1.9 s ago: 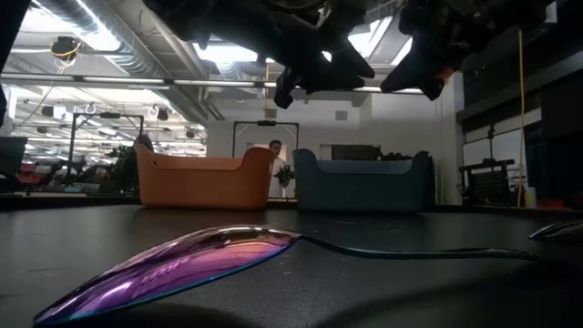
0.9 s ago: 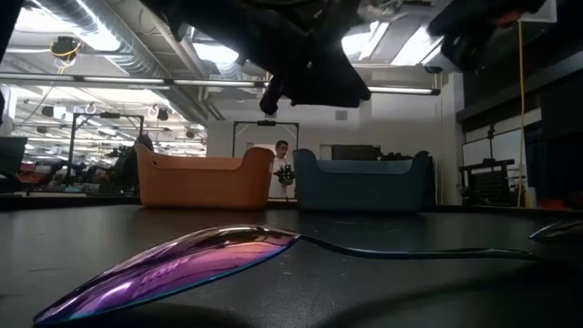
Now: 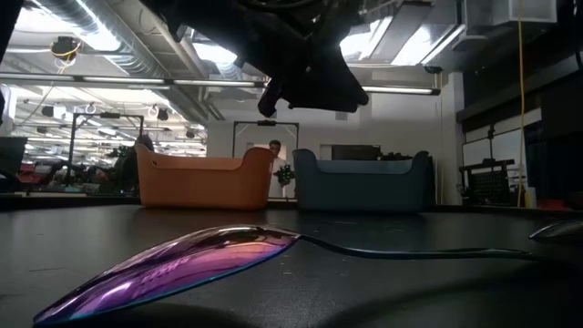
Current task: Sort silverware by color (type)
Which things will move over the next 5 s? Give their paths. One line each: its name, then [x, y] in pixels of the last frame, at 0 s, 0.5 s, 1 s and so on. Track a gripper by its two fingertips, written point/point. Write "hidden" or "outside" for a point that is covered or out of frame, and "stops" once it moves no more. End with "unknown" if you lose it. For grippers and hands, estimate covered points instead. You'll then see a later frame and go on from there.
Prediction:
robot's right gripper: outside outside outside outside outside outside outside outside outside outside outside/[581, 112]

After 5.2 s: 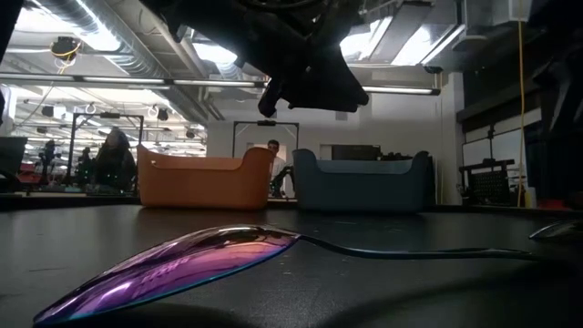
dark shiny spoon: [567, 232] [567, 232] [567, 232] [567, 232] [566, 232] [565, 232] [554, 220] [503, 161] [451, 102] [401, 60] [364, 97]
robot's left gripper: [357, 106]/[365, 101] [357, 107]/[365, 101] [357, 107]/[365, 101] [357, 107]/[365, 101] [357, 107]/[365, 101] [357, 107]/[365, 101] [357, 107]/[365, 101] [361, 91]/[369, 85] [345, 20]/[349, 11] [332, 24]/[336, 17] [331, 25]/[335, 17]
robot's right gripper: [581, 122]/[561, 130] outside outside outside outside outside outside outside [510, 120]/[510, 120] [390, 57]/[390, 57] [353, 92]/[353, 92]

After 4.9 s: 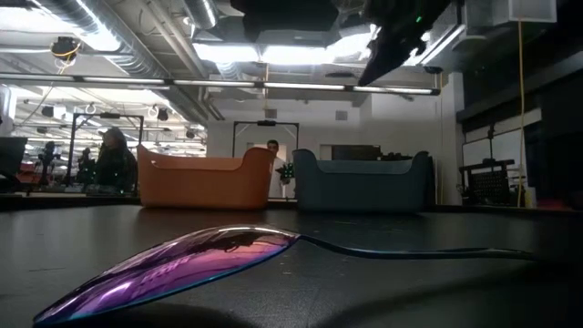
dark shiny spoon: [366, 82] [355, 158] hidden hidden hidden hidden hidden hidden hidden hidden hidden
robot's left gripper: [331, 25]/[336, 17] [331, 26]/[335, 18] [329, 30]/[333, 23] [329, 30]/[333, 23] [329, 30]/[333, 23] [329, 30]/[333, 23] [329, 30]/[333, 23] [329, 29]/[333, 22] [340, 6]/outside outside outside
robot's right gripper: [361, 81]/[361, 81] [348, 154]/[348, 154] [349, 185]/[349, 185] [350, 188]/[350, 188] [350, 188]/[350, 188] [351, 189]/[350, 188] [350, 188]/[348, 187] [350, 188]/[348, 187] [355, 169]/[353, 168] [367, 124]/[364, 124] [368, 79]/[362, 81]

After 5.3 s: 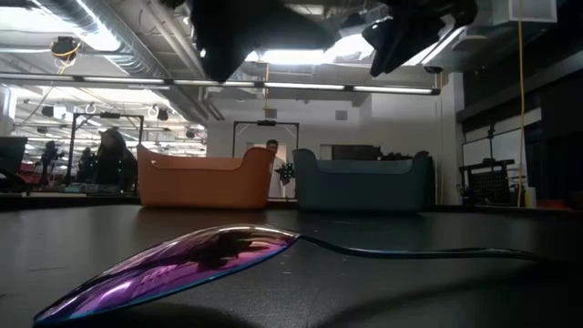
iridescent purple spoon: [284, 253] [284, 253] [284, 253] [286, 253] [293, 251] [323, 239] [328, 195] [247, 110] [166, 26] [36, 38] [3, 118]
robot's left gripper: [332, 31]/outside [334, 133]/[338, 86] [358, 178]/[365, 158] [335, 210]/[341, 197] [312, 268]/[305, 270] [306, 271]/[303, 273] [304, 240]/[303, 239] [242, 37]/[241, 32] outside outside outside
robot's right gripper: [382, 71]/[372, 74] [395, 70]/[384, 74] [394, 70]/[383, 74] [394, 70]/[383, 74] [393, 70]/[383, 74] [393, 70]/[383, 74] [394, 70]/[383, 74] [392, 74]/[382, 77] [395, 72]/[385, 75] stops

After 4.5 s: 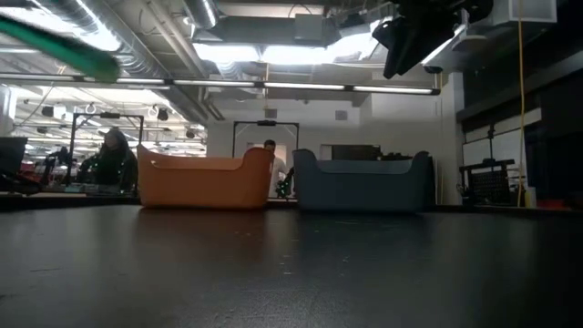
iridescent purple spoon: [36, 38] [3, 118] hidden hidden hidden hidden hidden hidden hidden hidden hidden
robot's left gripper: outside outside outside outside outside outside outside [147, 38]/[147, 38] [284, 9]/[284, 9] outside outside
robot's right gripper: [397, 72]/[387, 76] [397, 72]/[387, 75] [396, 72]/[386, 75] [396, 72]/[386, 75] [396, 72]/[386, 75] [397, 72]/[387, 76] [396, 72]/[386, 75] [395, 72]/[385, 75] [365, 49]/[357, 53] outside outside

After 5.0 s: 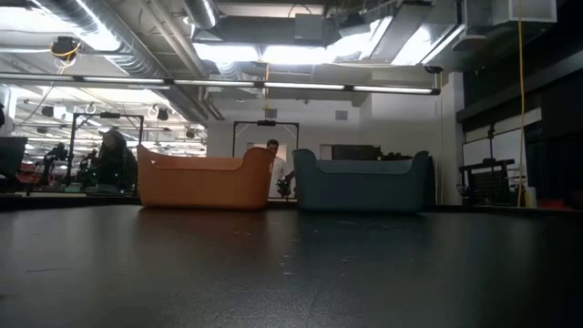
robot's left gripper: outside outside outside outside outside outside [154, 34]/[154, 34] [159, 49]/[159, 49] [161, 62]/[161, 62] [161, 70]/[161, 70] [161, 70]/[161, 70]
robot's right gripper: outside outside outside outside outside outside [476, 1]/[475, 1] [470, 29]/[470, 29] [468, 57]/[468, 57] [474, 44]/[474, 44] [475, 52]/[475, 52]

